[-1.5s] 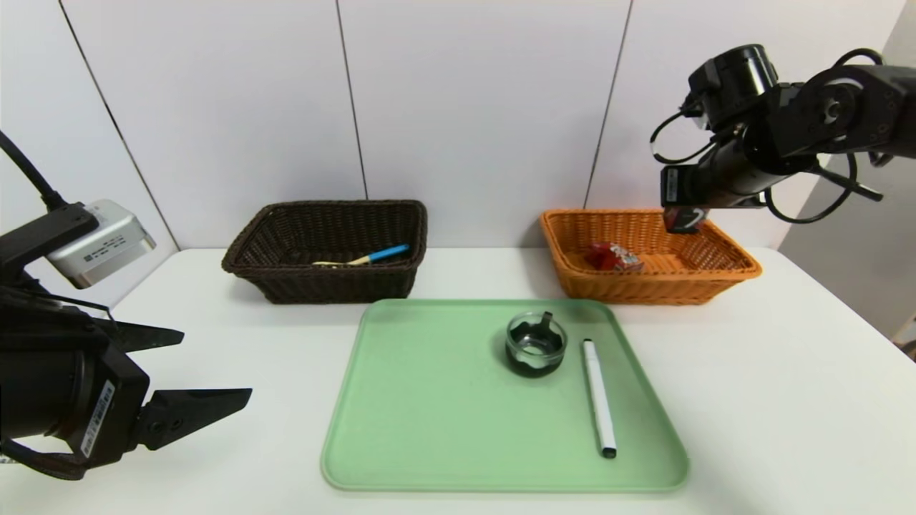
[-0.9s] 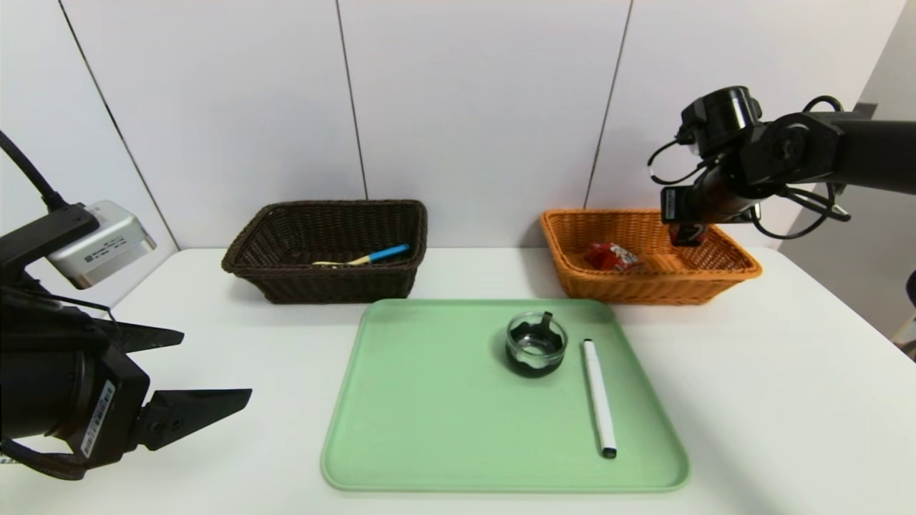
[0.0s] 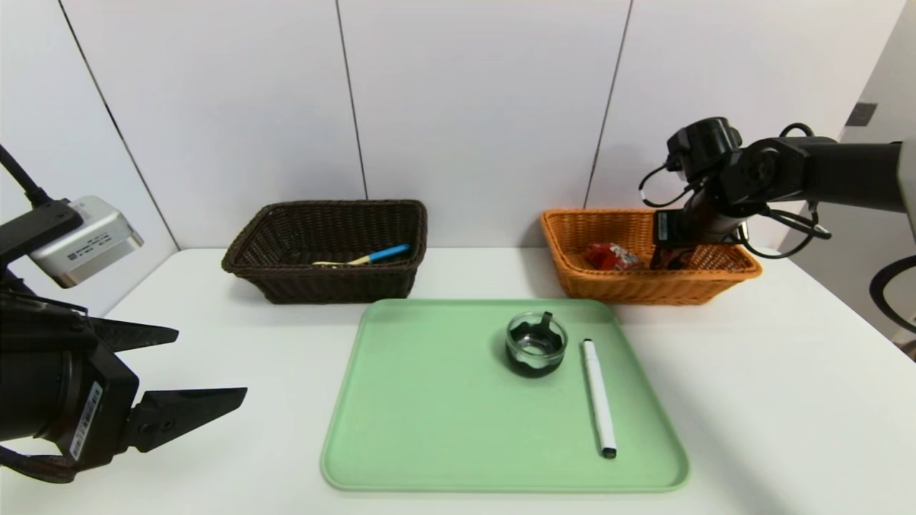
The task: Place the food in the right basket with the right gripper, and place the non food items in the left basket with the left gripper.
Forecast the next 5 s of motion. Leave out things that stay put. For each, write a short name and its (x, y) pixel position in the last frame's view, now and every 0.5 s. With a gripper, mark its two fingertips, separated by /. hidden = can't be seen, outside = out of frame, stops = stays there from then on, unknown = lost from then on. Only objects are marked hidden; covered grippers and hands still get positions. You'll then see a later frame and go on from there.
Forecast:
robot's left gripper: (175, 334)/(242, 384) (174, 332)/(241, 382) (184, 312)/(253, 357) (226, 291)/(297, 324) (318, 286)/(398, 309) (402, 291)/(480, 310) (454, 307)/(532, 319) (462, 325)/(536, 334) (460, 333)/(530, 343) (475, 338)/(512, 343) (490, 338)/(494, 339)
robot's right gripper: (662, 246)/(709, 244) (664, 231)/(725, 228) (668, 211)/(744, 210) (691, 228)/(777, 226) (710, 257)/(781, 238) (717, 275)/(786, 247) (719, 306)/(787, 276) (723, 324)/(791, 293) (728, 333)/(796, 301) (716, 322)/(783, 292) (715, 323)/(783, 292)

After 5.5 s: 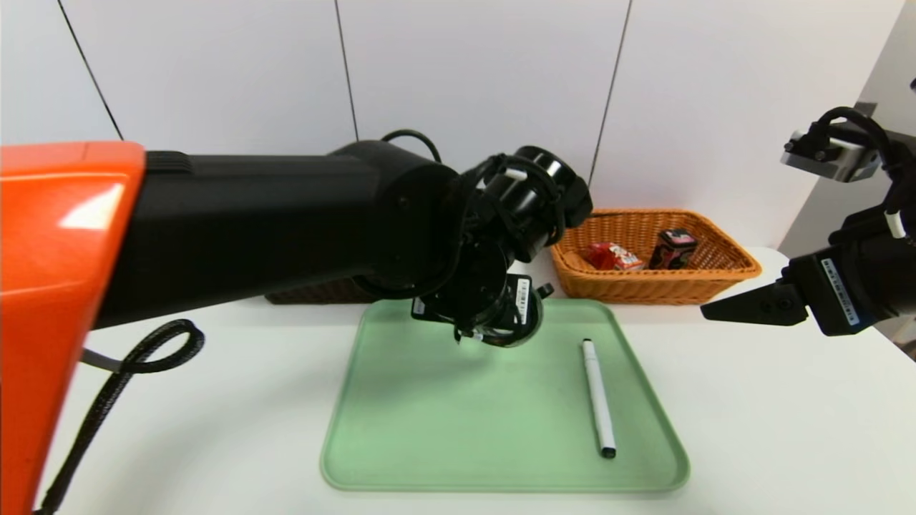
glass cup with black base: (512, 313) (416, 235) (364, 216) (354, 231) (344, 246) (335, 260) (335, 260) (335, 260) (335, 260) hidden hidden
robot's left gripper: (476, 307)/(481, 307) (385, 233)/(389, 233) (334, 215)/(338, 215) (329, 219)/(333, 219) (318, 233)/(321, 233) (302, 236)/(335, 235) (273, 197)/(328, 196) (331, 197)/(402, 196) (446, 283)/(530, 293) (516, 340)/(600, 364) (534, 358)/(616, 384)
robot's right gripper: (715, 321)/(783, 291) (719, 321)/(788, 290) (719, 329)/(787, 298) (718, 340)/(786, 308) (718, 348)/(785, 315) (718, 351)/(785, 317) (722, 350)/(790, 317) (726, 341)/(797, 314) (737, 335)/(811, 311) (745, 330)/(820, 309) (743, 331)/(819, 311)

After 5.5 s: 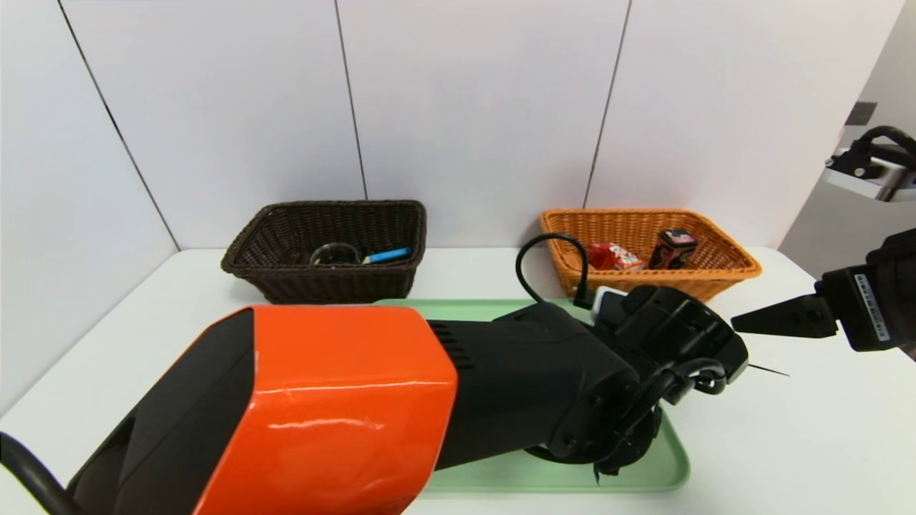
white marker pen: hidden hidden hidden hidden hidden hidden (348, 179) (349, 205) (348, 224) (348, 231) (352, 249)
robot's left gripper: (549, 369)/(628, 400) (548, 380)/(624, 411) (562, 387)/(605, 405) (575, 387)/(581, 390) (499, 289)/(505, 290) (373, 183)/(379, 185) (339, 170)/(343, 174) (348, 203)/(351, 208) (346, 228)/(348, 232) (346, 225)/(350, 233) (332, 198)/(353, 231)

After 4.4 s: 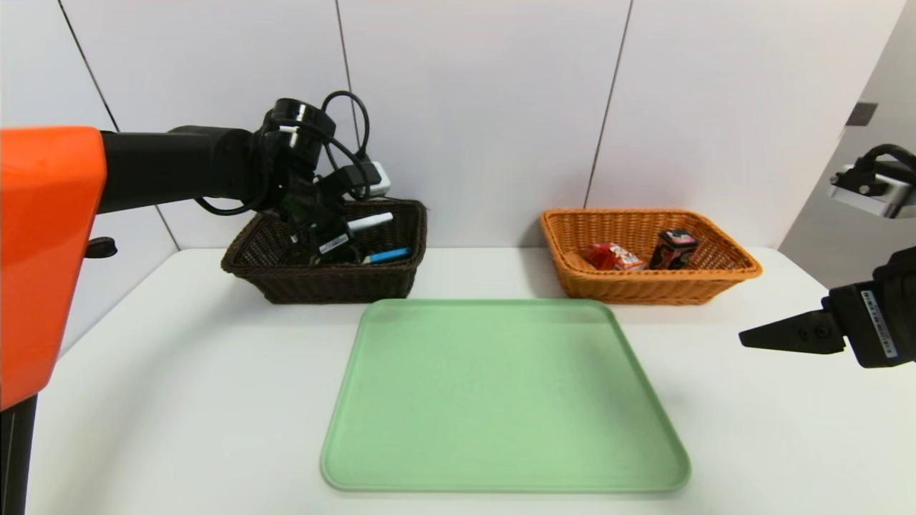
white marker pen: (346, 226) (352, 249) stops
robot's left gripper: (346, 227)/(348, 231) (338, 207)/(355, 237) (299, 180)/(342, 213) (174, 225)/(259, 246) outside/(101, 348) outside outside outside outside outside outside
robot's right gripper: (752, 349)/(829, 330) (752, 349)/(829, 330) (758, 347)/(837, 328) (818, 348)/(901, 324) outside outside outside outside outside outside outside

